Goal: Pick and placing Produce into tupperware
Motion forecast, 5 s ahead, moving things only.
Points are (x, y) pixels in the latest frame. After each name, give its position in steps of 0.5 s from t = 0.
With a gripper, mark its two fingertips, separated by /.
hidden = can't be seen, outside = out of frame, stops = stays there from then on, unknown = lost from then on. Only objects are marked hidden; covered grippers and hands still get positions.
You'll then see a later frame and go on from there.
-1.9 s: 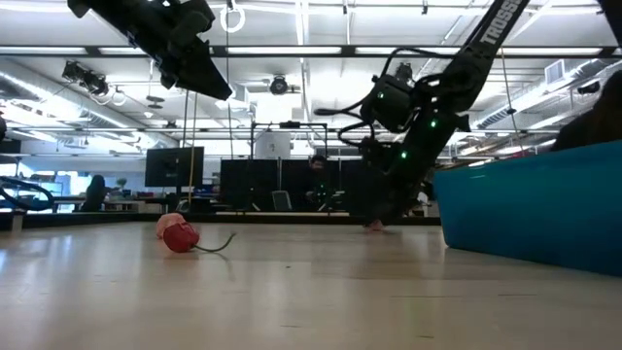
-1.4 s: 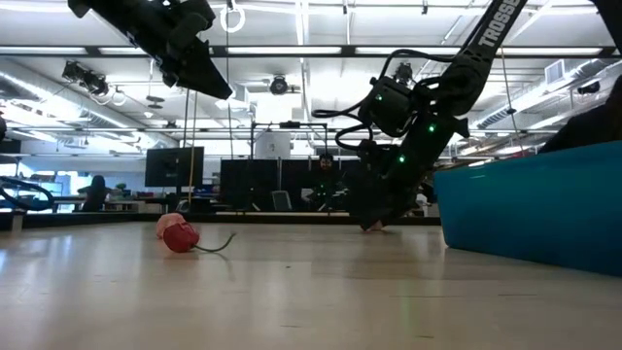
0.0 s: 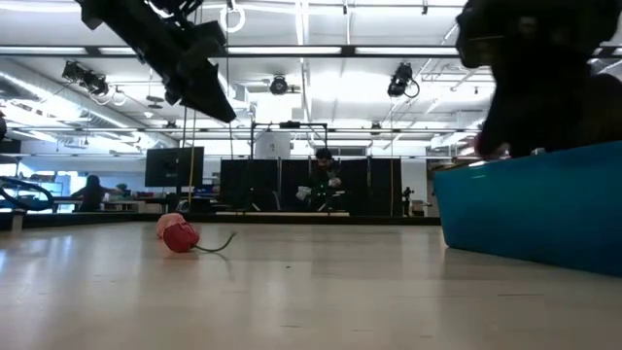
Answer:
robot's left gripper: (231, 120)/(235, 117) (248, 107)/(252, 104) (248, 106)/(252, 104) (253, 99)/(257, 97) stops
robot's right gripper: (479, 151)/(482, 156) (515, 198)/(509, 198) (487, 165)/(481, 172) (358, 108)/(360, 124) (257, 160)/(266, 164) (241, 215)/(253, 212) (233, 228)/(246, 221) (227, 222)/(241, 216) (222, 216)/(237, 211) (222, 219)/(234, 215) (229, 218)/(229, 217)

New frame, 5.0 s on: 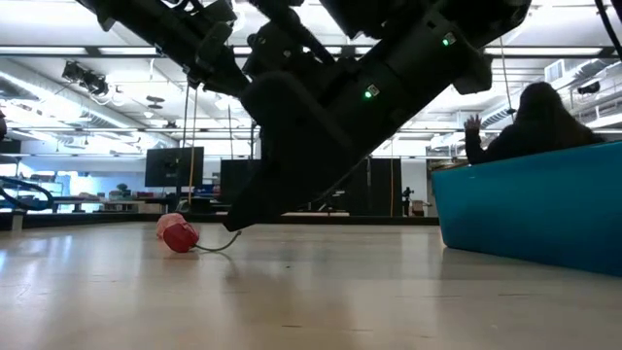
red cherry with green stem: (182, 237) (188, 237) (191, 237) (192, 237) (192, 237) (205, 237) (227, 237) (249, 236) (273, 231) (339, 171) (431, 160)
robot's right gripper: (229, 218)/(229, 217) (225, 224)/(229, 223) (216, 222)/(237, 225) (199, 196)/(221, 203) (199, 197)/(220, 205) (160, 217)/(186, 223) (191, 243)/(211, 240) (220, 252)/(221, 251) (230, 228)/(230, 228) (275, 126)/(275, 126) (437, 137)/(437, 137)

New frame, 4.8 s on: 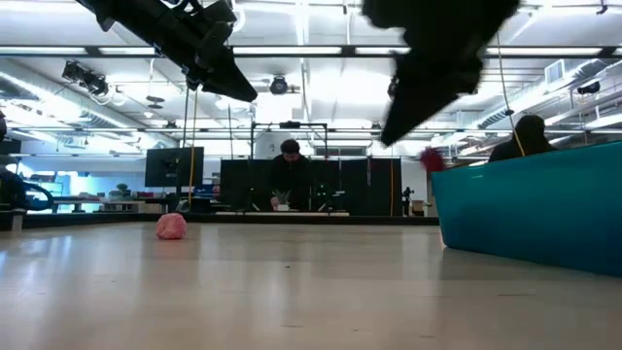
bumpy pink fruit: (171, 227) (171, 227) (171, 227) (171, 227) (177, 224) (199, 221) (234, 223) (262, 225) (265, 225) (270, 225) (274, 225)
robot's left gripper: (253, 99)/(257, 96) (253, 99)/(257, 97) (253, 99)/(257, 96) (217, 137)/(219, 134) (183, 195)/(175, 197) (179, 219)/(167, 223) (229, 199)/(222, 203) (253, 189)/(245, 197) (262, 227)/(254, 240) (272, 221)/(267, 232) (276, 207)/(272, 219)
robot's right gripper: (381, 141)/(381, 141) (481, 126)/(481, 127) (482, 122)/(486, 125) (443, 114)/(452, 116) stops

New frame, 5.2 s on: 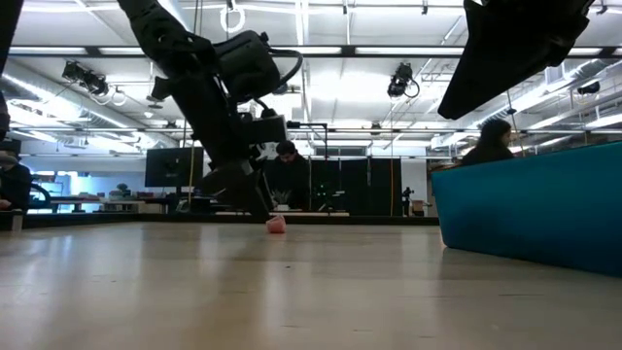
bumpy pink fruit: (276, 225) (276, 225) (276, 225) (277, 225) (319, 173) (372, 108) (418, 92) (475, 130) hidden hidden hidden
robot's left gripper: (271, 209)/(268, 220) (276, 213)/(273, 220) (276, 224)/(275, 231) (285, 225)/(286, 231) (315, 205)/(315, 206) (391, 100)/(393, 98) (421, 60)/(424, 55) (511, 134)/(519, 130) (500, 145)/(519, 136) (355, 32)/(360, 21) outside
robot's right gripper: (443, 113)/(450, 115) (443, 113)/(450, 115) (442, 113)/(449, 114) (442, 113)/(449, 114) (443, 113)/(449, 114) (507, 118)/(508, 119) outside outside outside outside outside

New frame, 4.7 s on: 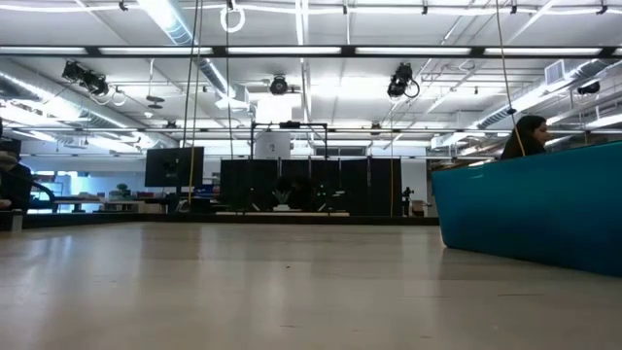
robot's left gripper: outside outside outside outside outside outside outside (182, 47)/(177, 38) (182, 70)/(176, 63) (174, 45)/(168, 38) (151, 47)/(145, 41)
robot's right gripper: outside outside outside outside outside outside outside outside outside (516, 16)/(503, 27) (522, 25)/(509, 35)

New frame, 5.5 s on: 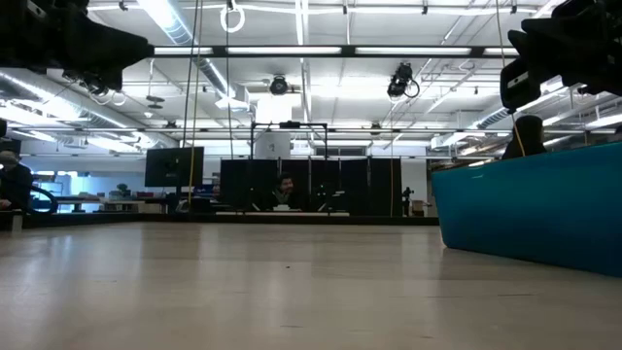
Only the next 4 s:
robot's left gripper: (153, 49)/(147, 43) (158, 62)/(152, 56) (158, 81)/(152, 74) stops

